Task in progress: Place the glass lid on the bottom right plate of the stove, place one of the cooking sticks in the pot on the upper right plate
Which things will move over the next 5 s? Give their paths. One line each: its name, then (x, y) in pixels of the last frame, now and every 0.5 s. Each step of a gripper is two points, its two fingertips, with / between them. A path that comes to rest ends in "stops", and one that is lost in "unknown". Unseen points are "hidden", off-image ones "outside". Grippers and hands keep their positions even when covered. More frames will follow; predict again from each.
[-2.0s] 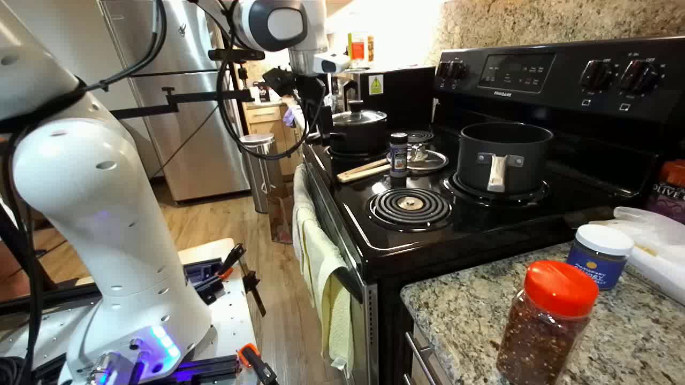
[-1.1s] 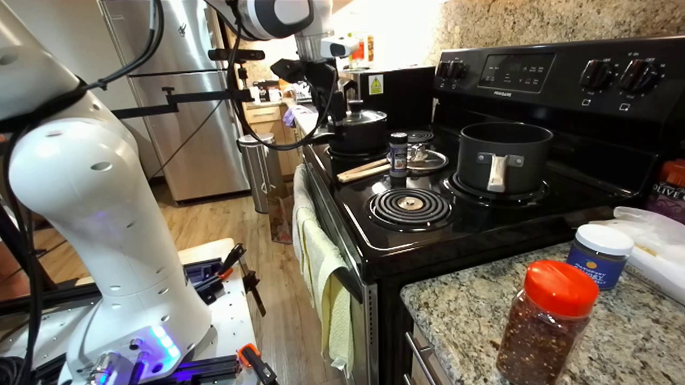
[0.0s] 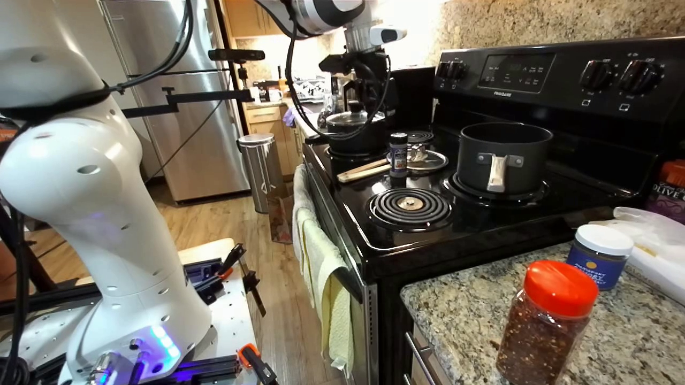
glass lid: (417, 160) (417, 160) (417, 160) (417, 160) (417, 160) (417, 160) (417, 160) (417, 160) (417, 158) (419, 153) (424, 125)
gripper: (390, 125)/(373, 119) (399, 114)/(379, 112) (401, 112)/(380, 110) (413, 115)/(391, 113) (428, 126)/(405, 124) (428, 138)/(406, 134) (428, 144)/(407, 140) (421, 151)/(411, 149) (419, 152)/(414, 151) (422, 145)/(417, 144) (426, 117)/(421, 117)

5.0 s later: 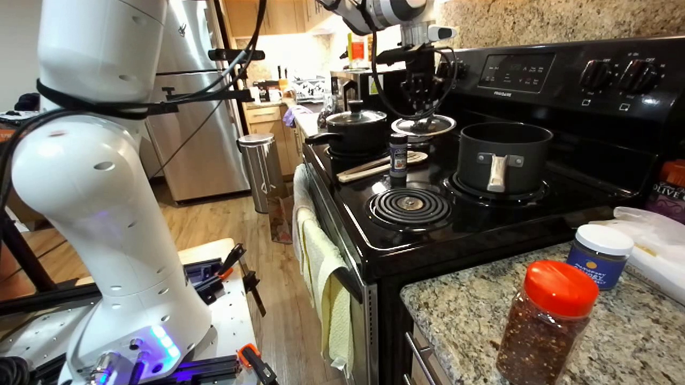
glass lid: (424, 125) (426, 94) (426, 83) (422, 98) (415, 112) (417, 117) (414, 138) (411, 159) (409, 173) (410, 181) (409, 186)
gripper: (426, 117)/(421, 117) (428, 84)/(423, 85) (429, 69)/(423, 70) (423, 89)/(418, 89) (412, 102)/(407, 101) (418, 106)/(413, 106) (427, 108)/(423, 110) (415, 144)/(412, 144) (408, 164)/(406, 163) (408, 172)/(406, 170) (409, 177)/(407, 175)

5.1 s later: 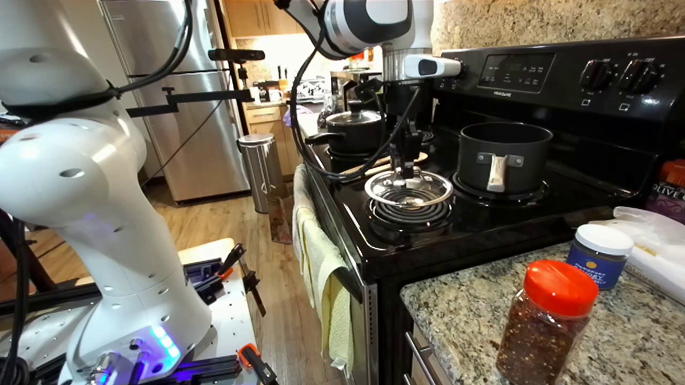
glass lid: (409, 187) (411, 192) (413, 197) stops
gripper: (408, 179)/(406, 176) (411, 184)/(409, 181) (415, 191)/(414, 189) (417, 193)/(414, 188) (425, 182)/(421, 175) (405, 124)/(404, 126) (379, 117)/(373, 122) (378, 125)/(366, 131) (388, 128)/(369, 128) (390, 145)/(365, 139) (377, 159)/(353, 152)

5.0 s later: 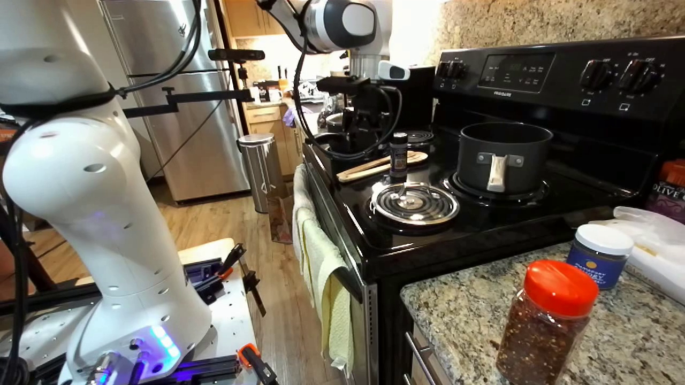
gripper: (377, 159)/(353, 152) (373, 173)/(351, 164) (377, 181)/(355, 172) (377, 180)/(356, 172) (380, 181)/(358, 171) (381, 181)/(360, 171) (378, 184)/(358, 173) (361, 187)/(342, 176) (361, 187)/(343, 177) (357, 185)/(348, 181) (357, 185)/(350, 181)

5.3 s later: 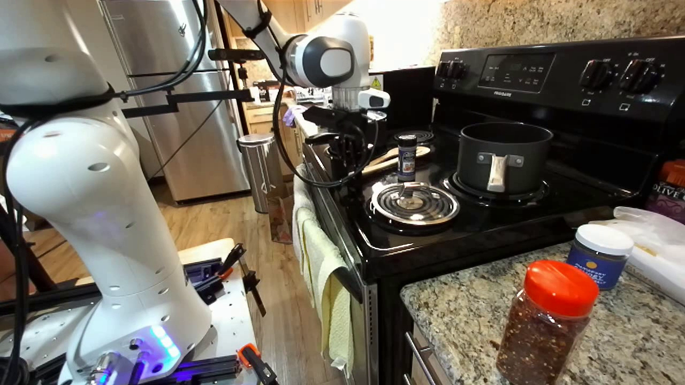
slotted wooden spoon: (391, 161) (397, 133) (407, 105) (416, 98) (440, 88) (451, 92) (450, 106) (451, 114) (469, 110) (451, 125) (447, 124)
gripper: (357, 179)/(351, 176) (370, 152)/(363, 150) (380, 119)/(372, 119) (383, 113)/(374, 113) (398, 87)/(389, 89) (403, 92)/(394, 93) (400, 109)/(393, 109) (404, 109)/(396, 108) (404, 100)/(399, 100) (379, 104)/(377, 106) (377, 104)/(375, 105)

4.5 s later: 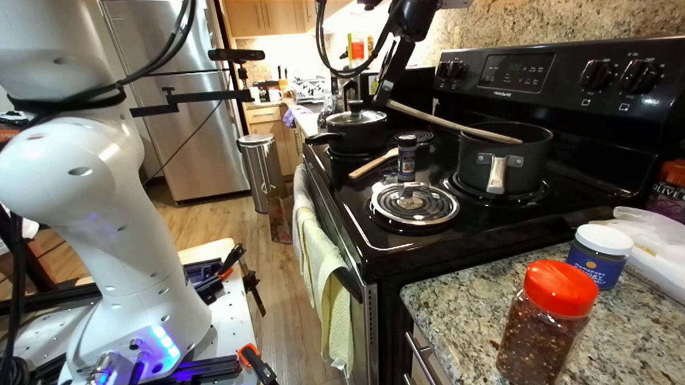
slotted wooden spoon: (452, 125) (448, 124) (462, 113) (458, 124) (456, 124) (455, 123) (456, 122) (460, 121) (464, 120) (466, 127) (467, 133)
gripper: (380, 104)/(378, 105) (377, 104)/(375, 105) (391, 92)/(388, 94) (398, 96)/(393, 98) (400, 93)/(394, 95) (395, 84)/(389, 86) (400, 84)/(394, 87) (405, 85)/(400, 88) (405, 85)/(400, 88) (409, 99)/(404, 100) (419, 105)/(411, 107)

